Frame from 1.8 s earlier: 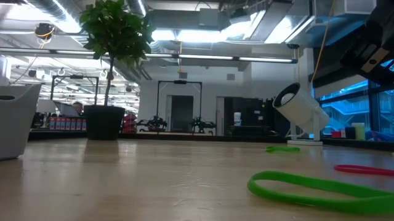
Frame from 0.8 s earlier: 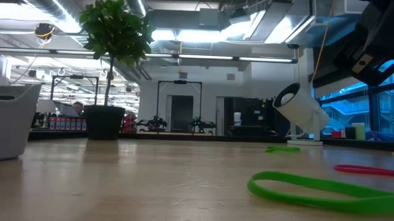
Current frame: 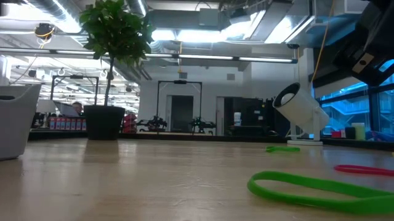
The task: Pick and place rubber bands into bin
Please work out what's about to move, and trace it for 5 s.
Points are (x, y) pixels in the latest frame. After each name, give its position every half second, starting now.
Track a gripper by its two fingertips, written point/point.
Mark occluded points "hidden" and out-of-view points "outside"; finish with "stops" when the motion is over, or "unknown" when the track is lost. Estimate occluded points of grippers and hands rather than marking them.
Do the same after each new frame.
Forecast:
robot's left gripper: outside (119, 40)/(119, 40) (135, 78)/(135, 78) (127, 46)/(127, 46) (142, 21)/(138, 15) outside outside outside (179, 11)/(179, 11) outside outside
robot's right gripper: (384, 61)/(383, 62) (367, 91)/(367, 91) outside outside outside (260, 3)/(260, 3) outside outside outside (268, 68)/(274, 74) (323, 99)/(322, 108)

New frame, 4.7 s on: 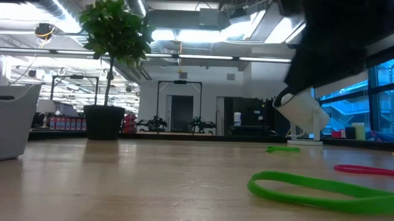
large green rubber band: (326, 192) (326, 192) (326, 192) (326, 192) (299, 121) (272, 50) hidden hidden hidden hidden hidden
robot's left gripper: outside outside outside (87, 22)/(81, 4) (104, 32)/(97, 24) (153, 31)/(148, 24) outside outside outside (108, 2)/(108, 2) outside
robot's right gripper: (287, 93)/(290, 100) (349, 95)/(343, 106) outside outside/(368, 125) (286, 220)/(277, 208) (255, 120)/(255, 120) outside outside outside outside/(298, 10) (365, 19)/(352, 43)

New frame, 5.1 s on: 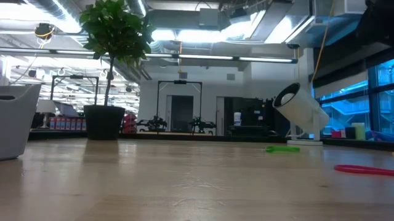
yellow rubber band: (393, 154) (393, 154) (393, 154) (393, 154) (393, 154) (393, 154) (393, 154) (393, 154) hidden (369, 137) (259, 52)
robot's left gripper: outside outside outside (134, 52)/(136, 45) (153, 58)/(154, 54) (163, 55)/(163, 50) (184, 33)/(185, 20) (183, 29)/(185, 13) (182, 29)/(185, 13) (187, 25)/(189, 10) (193, 3)/outside
robot's right gripper: (384, 25)/(367, 49) outside outside outside outside outside (380, 132)/(380, 132) (393, 162)/outside outside (374, 140)/(374, 140) (278, 7)/(278, 7)

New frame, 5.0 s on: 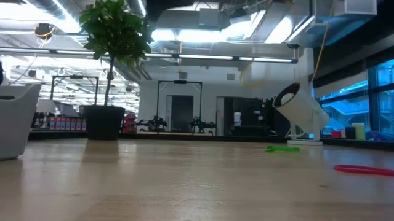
yellow rubber band: (259, 52) (215, 18) (204, 4) (213, 4) (222, 5) (141, 16) (60, 26) hidden hidden hidden hidden
robot's left gripper: (193, 3)/outside outside outside outside outside outside outside outside outside outside (11, 26)/(2, 11)
robot's right gripper: (278, 7)/(278, 7) outside outside outside outside (290, 41)/(293, 54) (306, 36)/(305, 58) (319, 28)/(315, 52) (319, 28)/(316, 52) (334, 22)/(327, 49) (334, 22)/(327, 49)

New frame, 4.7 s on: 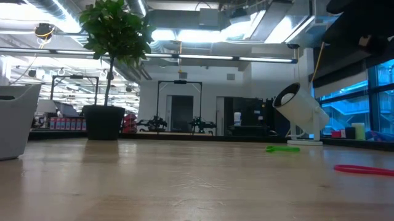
small green rubber band: (283, 149) (283, 149) (283, 149) (283, 149) (283, 149) (287, 151) (290, 152) (289, 153) (288, 153) (249, 115) (176, 26)
robot's left gripper: outside (89, 28)/(89, 16) (154, 36)/(151, 28) (110, 50)/(106, 47) (89, 47)/(86, 43) (81, 43)/(77, 39) (86, 37)/(82, 33) (90, 30)/(86, 25) (90, 30)/(86, 25) (99, 23)/(92, 13) (117, 14)/outside
robot's right gripper: (334, 22)/(327, 49) (337, 22)/(330, 49) (391, 70)/(389, 77) (326, 91)/(327, 91) (274, 124)/(285, 123) (287, 162)/(293, 159) (276, 139)/(277, 139) (272, 137)/(278, 136) (288, 169)/(294, 168) (247, 130)/(247, 130) (175, 26)/(175, 26)

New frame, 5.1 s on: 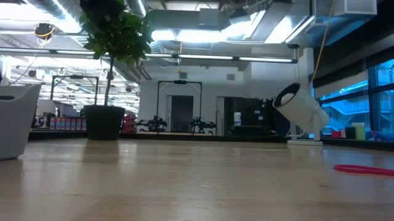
small green rubber band: (164, 6) (147, 12) (142, 7) (128, 7) (121, 9) (115, 11) (102, 11) (42, 28) hidden hidden hidden
robot's left gripper: (122, 8)/outside outside outside outside outside outside outside (24, 8)/(24, 7) outside outside outside
robot's right gripper: (164, 7)/(164, 7) outside outside outside outside outside (297, 13)/(297, 21) outside outside outside outside

